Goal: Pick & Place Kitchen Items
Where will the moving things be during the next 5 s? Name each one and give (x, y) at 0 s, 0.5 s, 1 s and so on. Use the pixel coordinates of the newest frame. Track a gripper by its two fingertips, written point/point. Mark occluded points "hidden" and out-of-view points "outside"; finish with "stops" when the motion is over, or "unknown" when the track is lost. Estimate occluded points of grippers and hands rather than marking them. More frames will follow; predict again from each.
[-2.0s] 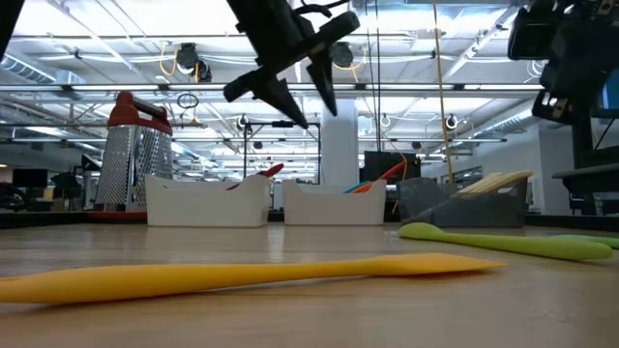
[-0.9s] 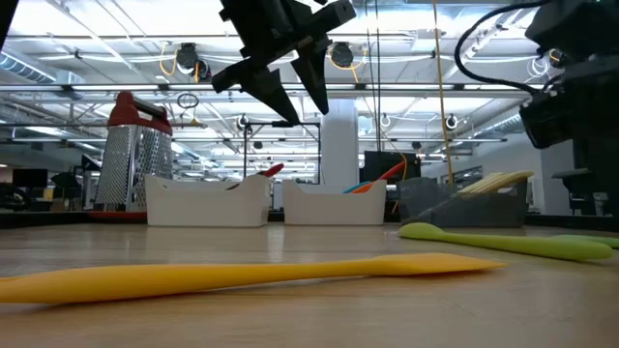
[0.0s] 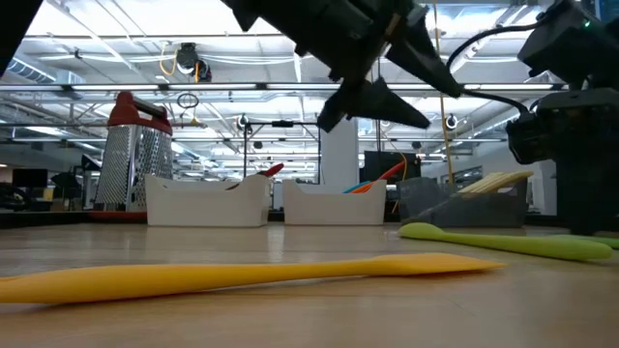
green silicone spatula: (605, 242) (605, 242) (605, 242) (605, 242) (605, 242) (602, 242) (576, 242) (565, 241) (559, 241) stops
robot's left gripper: (429, 117)/(456, 86) (530, 88)/(585, 23) outside outside (560, 92)/outside (481, 61)/(539, 16) (472, 69)/(528, 28) (471, 70)/(527, 30) (459, 68)/(516, 27) (462, 54)/(521, 9) (464, 53)/(524, 7)
robot's right gripper: (559, 226)/(574, 244) (556, 229)/(570, 246) (552, 223)/(562, 241) (539, 212)/(547, 233) (553, 192)/(551, 218) outside (608, 231)/(617, 268) (523, 254)/(534, 270) (532, 243)/(534, 256) (590, 187)/(586, 204) (617, 146)/(606, 168)

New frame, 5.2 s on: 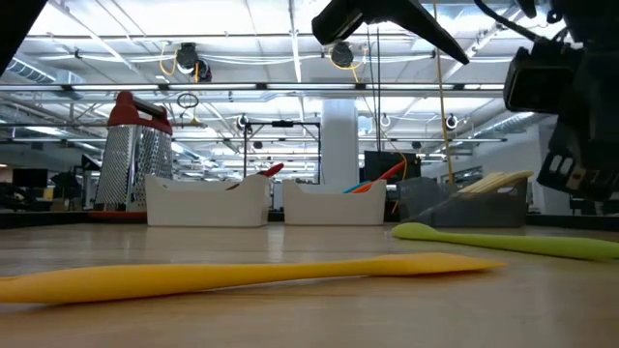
green silicone spatula: (559, 241) (559, 241) (559, 241) (556, 240) (545, 236) stops
robot's left gripper: (465, 52)/(525, 5) (464, 52)/(525, 5) (450, 44)/outside (417, 17)/outside (416, 15)/outside (416, 10)/outside (416, 10)/outside (414, 6)/outside (417, 3)/outside (417, 4)/outside (415, 20)/outside
robot's right gripper: (593, 132)/(583, 154) (542, 153)/(534, 165) (529, 211)/(521, 215) (521, 245)/(515, 241) (480, 231)/(479, 223) (477, 230)/(477, 223) (480, 227)/(479, 222) (511, 186)/(510, 186) (487, 163)/(482, 167) (483, 168)/(472, 170) (467, 200)/(470, 202)

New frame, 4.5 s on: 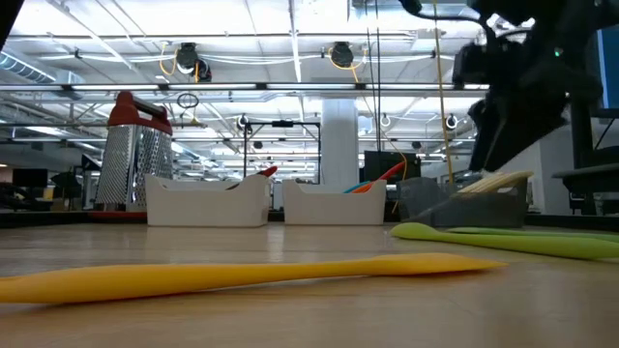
green silicone spatula: (542, 235) (542, 234) (542, 234) (539, 232) (534, 227) (531, 193) (530, 139) (480, 109) (425, 111) (388, 126) (364, 141)
robot's left gripper: (417, 4)/outside (415, 20)/outside (417, 25)/outside (418, 25)/outside (417, 25)/outside (417, 23)/outside (391, 27)/outside (333, 27)/(372, 7) (279, 15)/(307, 7) (243, 35)/(255, 27) (238, 60)/(246, 47)
robot's right gripper: (483, 168)/(472, 170) (467, 200)/(470, 202) (470, 240)/(474, 237) (487, 260)/(489, 254) (506, 271)/(508, 269) (494, 255)/(494, 255) (470, 158)/(471, 159) (424, 100)/(424, 101) (378, 130)/(378, 130) (354, 127)/(354, 126) (340, 173)/(339, 172)

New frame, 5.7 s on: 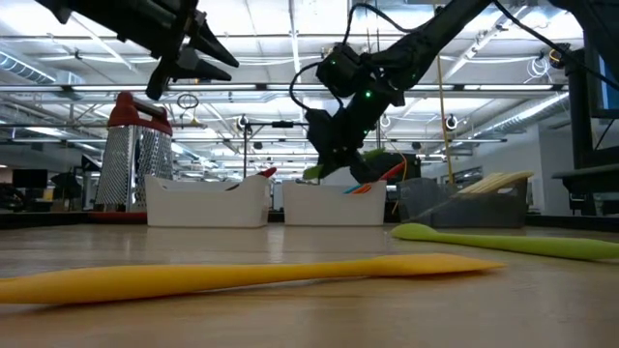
green silicone spatula: (343, 162) (342, 166) (341, 169) (339, 189) (339, 191) stops
robot's left gripper: (234, 76)/(240, 64) (238, 77)/(244, 65) (240, 77)/(245, 65) (240, 78)/(245, 66) (241, 80)/(246, 68) (241, 80)/(247, 68) (236, 83)/(241, 70) (190, 90)/(200, 72) (58, 113)/(90, 98) outside outside
robot's right gripper: (320, 176)/(319, 174) (319, 177)/(318, 175) (318, 181)/(315, 176) (311, 197)/(308, 189) (312, 197)/(309, 189) (310, 186)/(307, 179) (328, 137)/(329, 130) (384, 120)/(388, 117) (397, 109)/(400, 108) stops

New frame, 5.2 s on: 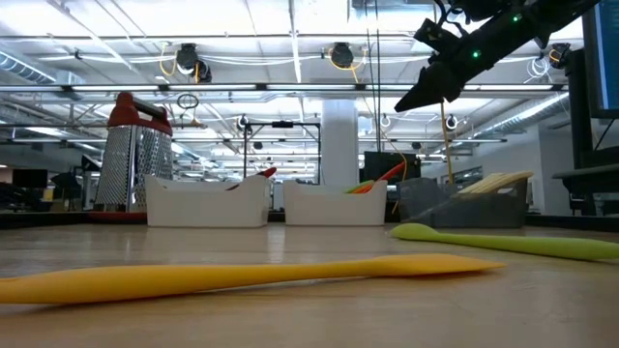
pink silicone spatula: hidden hidden hidden hidden hidden (3, 235) (28, 238) stops
robot's left gripper: outside outside outside outside outside outside (1, 204)/(16, 211) (86, 175)/(105, 170) (70, 185)/(109, 180) (34, 227)/(91, 234) (41, 252)/(87, 262)

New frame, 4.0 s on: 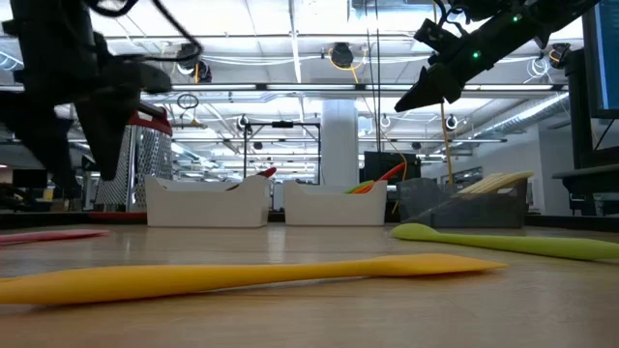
pink silicone spatula: (31, 237) (31, 237) (31, 237) (33, 231) (82, 190) (201, 99) (254, 84) (306, 69) (335, 58) (347, 49) (356, 46)
robot's left gripper: (70, 185)/(109, 180) (34, 227)/(91, 234) (41, 252)/(87, 262) (55, 254)/(70, 257) (80, 232)/(81, 232) (233, 113)/(234, 113) (297, 69)/(298, 68) (309, 67)/(309, 66) (325, 27)/(325, 26) (329, 25)/(329, 24) (343, 37)/(343, 36)
robot's right gripper: (394, 109)/(396, 107) (394, 109)/(396, 107) (394, 109)/(396, 107) (394, 109)/(396, 107) (395, 109)/(396, 107) (395, 109)/(396, 107) (390, 98)/(391, 99) (388, 45)/(385, 62) (375, 13)/(365, 50) (370, 17)/(361, 53) (362, 28)/(355, 62)

